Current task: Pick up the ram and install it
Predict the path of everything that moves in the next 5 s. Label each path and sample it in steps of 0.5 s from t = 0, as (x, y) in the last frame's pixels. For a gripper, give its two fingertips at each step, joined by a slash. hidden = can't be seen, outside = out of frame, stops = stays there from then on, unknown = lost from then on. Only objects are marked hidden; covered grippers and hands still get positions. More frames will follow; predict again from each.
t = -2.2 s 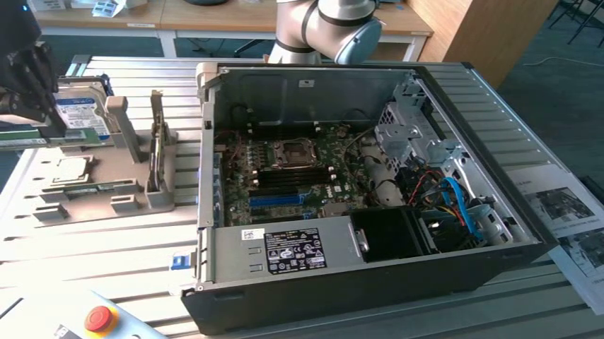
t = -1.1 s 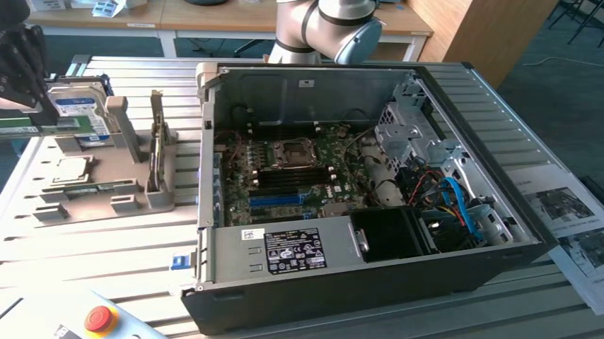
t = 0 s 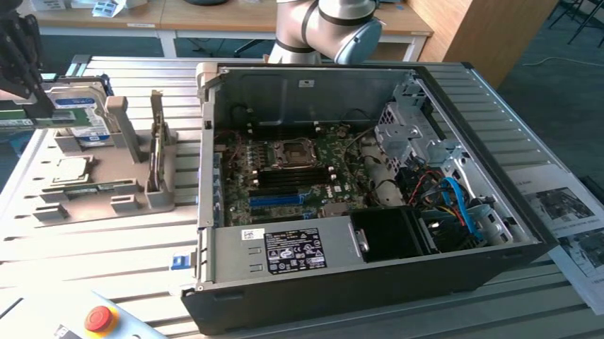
green RAM stick: (20, 120) (16, 116) (12, 112) (9, 109) (8, 107) (10, 107) (18, 107) (28, 107) (40, 107) (57, 107) (66, 107)
gripper: (45, 116)/(45, 117) (43, 112)/(42, 113) (40, 108)/(40, 109) (37, 104)/(37, 105) (37, 103)/(37, 104) (38, 103)/(38, 104) (46, 103)/(45, 104) (56, 103)/(55, 104) (67, 103)/(67, 104) (79, 103)/(79, 104) (89, 103)/(89, 104)

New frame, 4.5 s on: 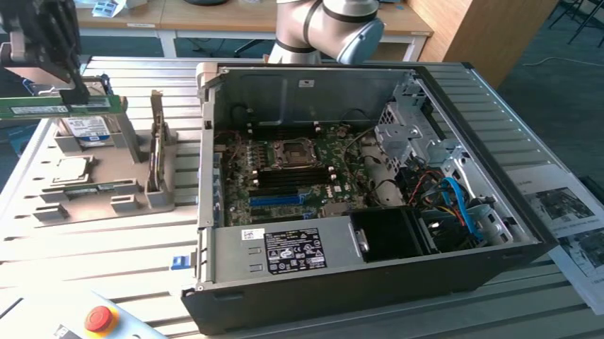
green RAM stick: (57, 107) (66, 107) (76, 107) (88, 107) (100, 107) (112, 107) (125, 107) (139, 107) (153, 107) (168, 107) (184, 108)
gripper: (79, 103)/(79, 104) (89, 103)/(89, 104) (100, 103)/(100, 104) (111, 103)/(111, 104) (123, 103)/(122, 104) (134, 103)/(134, 104) (146, 103)/(145, 104) (158, 103)/(157, 104) (171, 103)/(171, 104) (187, 104)/(187, 104) (203, 104)/(203, 105)

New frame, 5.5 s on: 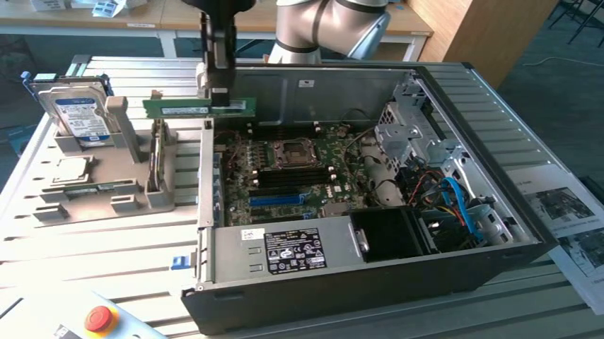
green RAM stick: (200, 108) (216, 109) (232, 109) (248, 110) (264, 110) (281, 111) (297, 112) (307, 112) (311, 112) (314, 113) (318, 113)
gripper: (218, 104)/(218, 105) (234, 105)/(234, 106) (250, 106)/(251, 107) (266, 106)/(266, 107) (282, 107)/(283, 108) (300, 107)/(300, 108) (316, 107)/(317, 108) (330, 107)/(330, 108) (333, 107)/(334, 108) stops

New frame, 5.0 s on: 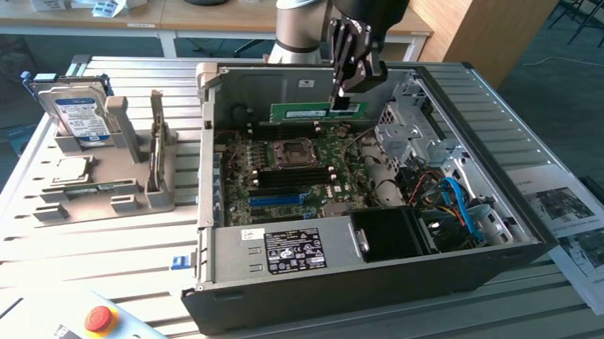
green RAM stick: (318, 113) (317, 111) (316, 110) (315, 106) (314, 101) (312, 97) (312, 97) (312, 97) (312, 98) (311, 101) (311, 105)
gripper: (337, 108)/(337, 108) (337, 107)/(337, 108) (335, 105)/(336, 106) (333, 99)/(333, 100) (330, 94)/(330, 94) (330, 92)/(330, 93) (330, 92)/(330, 93) (329, 92)/(330, 93) (329, 93)/(330, 94) (329, 96)/(329, 97) (328, 100)/(328, 101)

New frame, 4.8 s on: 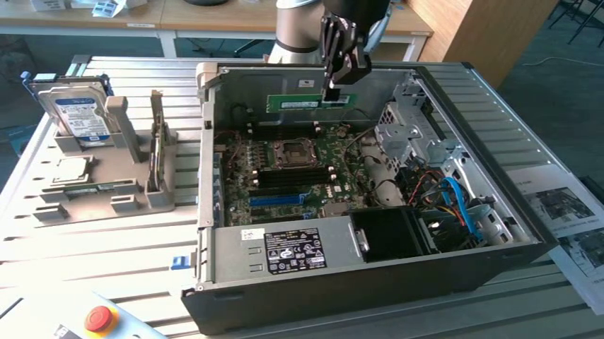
green RAM stick: (311, 104) (310, 107) (308, 112) (307, 116) (306, 121) (306, 124) (305, 127) (305, 130) stops
gripper: (328, 99)/(328, 100) (327, 103)/(327, 103) (326, 107)/(326, 107) (324, 111)/(325, 112) (323, 116)/(324, 117) (322, 119)/(322, 120) (321, 123)/(322, 124) (320, 126)/(320, 127) stops

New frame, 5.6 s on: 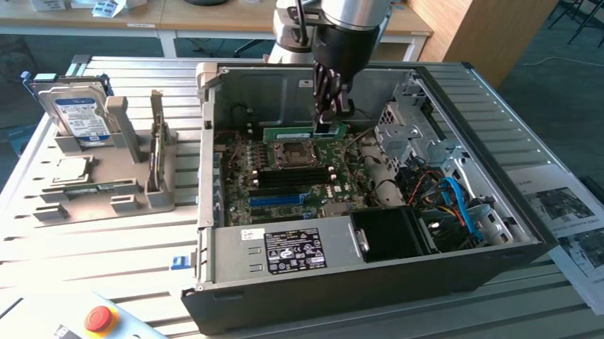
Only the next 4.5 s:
green RAM stick: (304, 135) (304, 137) (303, 140) (303, 143) (303, 146) (302, 148) (301, 151) (301, 153) (301, 156) (300, 158)
gripper: (319, 131)/(319, 132) (318, 133)/(319, 134) (318, 135)/(318, 136) (317, 139)/(317, 140) (316, 142)/(317, 143) (316, 145)/(316, 146) (315, 148)/(315, 148) (314, 150)/(315, 151) stops

